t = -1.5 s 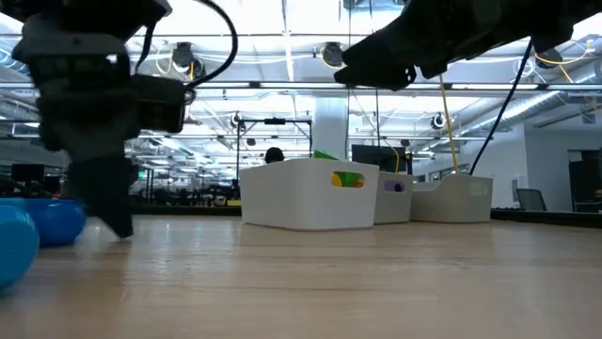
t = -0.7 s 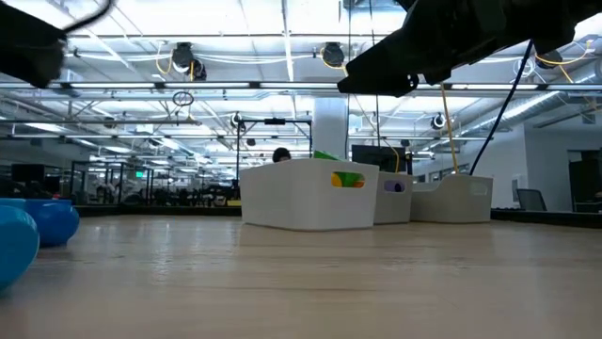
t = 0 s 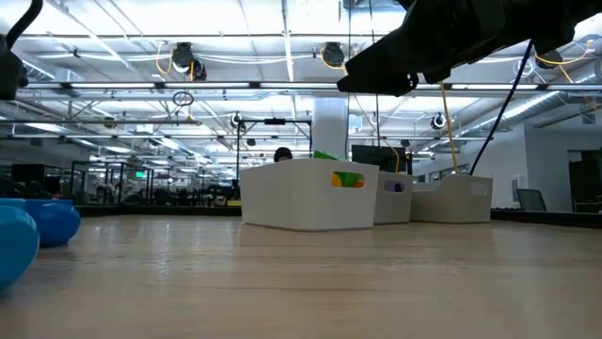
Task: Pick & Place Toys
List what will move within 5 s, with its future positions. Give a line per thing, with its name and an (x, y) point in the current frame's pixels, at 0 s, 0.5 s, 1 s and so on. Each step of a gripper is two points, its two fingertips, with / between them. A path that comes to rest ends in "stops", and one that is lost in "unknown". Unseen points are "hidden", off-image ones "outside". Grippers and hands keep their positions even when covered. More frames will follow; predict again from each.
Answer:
blue two-stud block: (42, 223) (75, 223) (107, 222) (110, 221) (113, 221) (110, 220) (105, 220) (129, 220) (160, 214) (284, 212) (467, 217)
robot's left gripper: outside outside (108, 158)/(103, 154) (117, 188)/(93, 167) (111, 211)/(108, 200) (116, 172)/(111, 157) (90, 227)/(83, 227) (104, 237)/(93, 241) (155, 224)/(147, 224) (255, 106)/(256, 102) (271, 119)/(275, 116)
robot's right gripper: (344, 70)/(337, 87) (344, 70)/(337, 87) (344, 70)/(337, 87) (344, 70)/(337, 87) (344, 70)/(337, 87) (344, 70)/(337, 87) (344, 70)/(337, 87) (344, 70)/(337, 87) (344, 70)/(337, 87) (344, 70)/(337, 87) (375, 136)/(365, 135)

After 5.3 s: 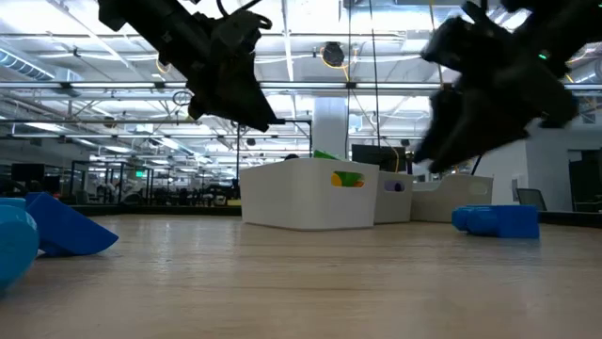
blue two-stud block: (497, 220) (497, 220) (455, 219) (434, 219) (433, 220) (433, 221) (475, 222) (466, 221) (458, 222) stops
robot's left gripper: (269, 129)/(275, 122) (276, 116)/(283, 107) (278, 114)/(285, 104) stops
robot's right gripper: (417, 164)/(405, 159) (492, 189)/(496, 192) (457, 230)/(471, 226) (439, 224)/(444, 220) (448, 187)/(466, 199) (437, 216)/(455, 225) (483, 200)/(485, 205) (469, 211)/(478, 219) (435, 168)/(419, 186) (450, 62)/(413, 101) outside

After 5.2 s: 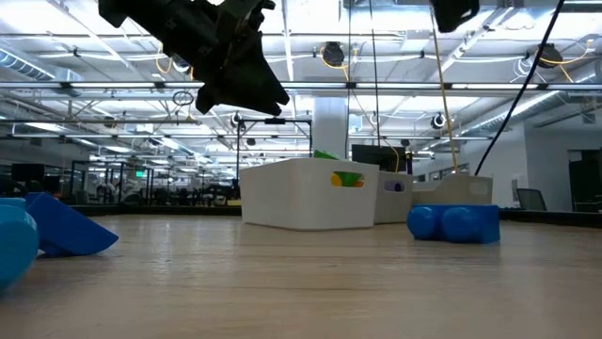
blue two-stud block: (453, 223) (453, 223) (446, 223) (430, 222) (408, 198) (351, 106) (336, 127) (321, 148) (312, 160) stops
dark blue wedge block: (66, 228) (66, 228) (66, 228) (66, 228) (66, 228) (66, 228) (66, 228) (66, 228) (68, 228) (74, 228) (80, 229)
robot's left gripper: (281, 111)/(289, 101) (281, 111)/(289, 101) (281, 111)/(289, 101) (281, 111)/(289, 101) (281, 111)/(289, 101) (285, 107)/(293, 96) (291, 98)/(298, 87) (290, 100)/(297, 88) (249, 122)/(250, 103) outside (79, 282)/(14, 280)
robot's right gripper: outside (428, 126)/(430, 141) (441, 207)/(436, 211) (436, 243)/(425, 233) (417, 230)/(408, 224) (329, 91)/(333, 109) (295, 146)/(305, 156) (308, 143)/(317, 154) (353, 87)/(345, 116) (361, 69)/(346, 100) (360, 67)/(345, 98)

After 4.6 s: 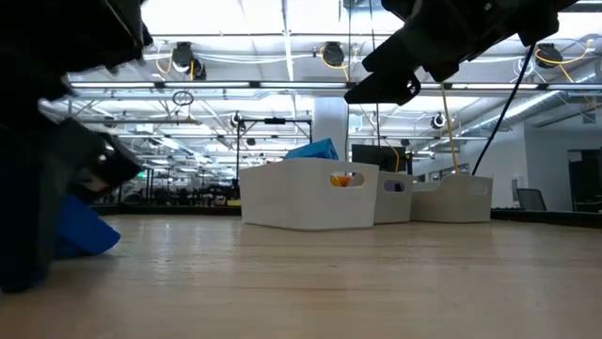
light blue curved block: hidden hidden hidden hidden hidden hidden (78, 247) (177, 246) (186, 246) (187, 247) (180, 251)
dark blue wedge block: (75, 228) (81, 230) (87, 232) (92, 234) (92, 234) (92, 234) (92, 234) hidden (123, 233) stops
robot's left gripper: outside (78, 257)/(17, 243) (73, 207)/(28, 145) outside outside outside outside (123, 286)/(85, 248) (155, 184)/(107, 118) (207, 195)/(160, 185) (208, 211)/(141, 202)
robot's right gripper: (360, 68)/(345, 99) (360, 67)/(345, 99) (360, 67)/(345, 98) (360, 67)/(345, 99) (359, 66)/(345, 99) (359, 66)/(345, 99) (360, 67)/(347, 102) (365, 78)/(352, 111) (363, 74)/(350, 108) stops

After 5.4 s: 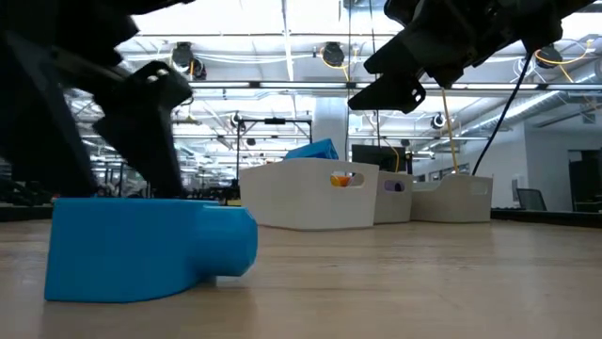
light blue curved block: (147, 249) (152, 255) (241, 263) (307, 267) (301, 270) (292, 275) (292, 275) (295, 275) (365, 234) (370, 227) (367, 228)
robot's left gripper: (182, 194)/(97, 195) (196, 199)/(119, 238) (265, 212)/(210, 269) (319, 219)/(306, 262) (273, 263)/(257, 300) (236, 280)/(212, 314) (250, 139)/(201, 110) (293, 185)/(288, 182) (332, 227)/(333, 227) (358, 196)/(359, 196) (352, 155)/(354, 154)
robot's right gripper: (362, 70)/(348, 105) (361, 70)/(348, 105) (361, 70)/(348, 105) (371, 56)/(350, 96) (377, 88)/(313, 149) (358, 161)/(303, 199) (438, 148)/(357, 186) (436, 31)/(373, 88) (445, 33)/(383, 88) (406, 146)/(386, 160) (394, 218)/(376, 220)

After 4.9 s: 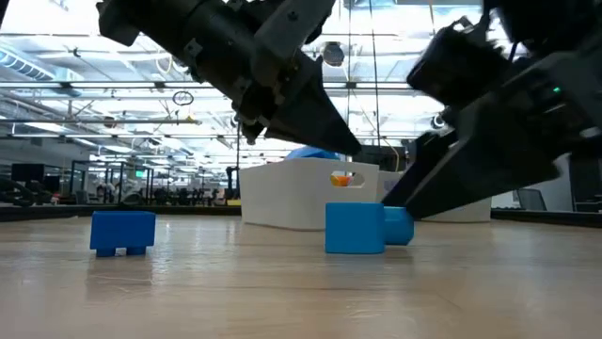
blue two-stud block: (312, 160) (312, 160) (312, 160) (308, 159) (303, 159) (298, 158) (301, 159) stops
light blue curved block: (367, 228) (367, 228) (362, 227) (351, 205) (340, 182) (329, 160) (331, 168) (332, 176) stops
dark blue wedge block: (123, 233) (123, 233) (123, 233) (123, 233) (123, 233) (123, 233) (90, 229) (56, 226) (44, 225) (45, 225) (99, 212)
robot's left gripper: (358, 148)/(358, 148) (349, 160)/(349, 160) (348, 160)/(351, 158) (325, 65)/(327, 61) (308, 54)/(310, 49) (308, 55)/(310, 51) (295, 62)/(296, 57) (155, 211)/(138, 206) (117, 227)/(57, 238) (69, 226)/(36, 229) (78, 249)/(65, 252)
robot's right gripper: (400, 206)/(378, 210) (385, 225)/(370, 226) (380, 228)/(373, 227) (374, 107)/(371, 112) (364, 115)/(367, 116) (350, 159)/(354, 159) (347, 131)/(355, 137) (351, 108)/(357, 119) stops

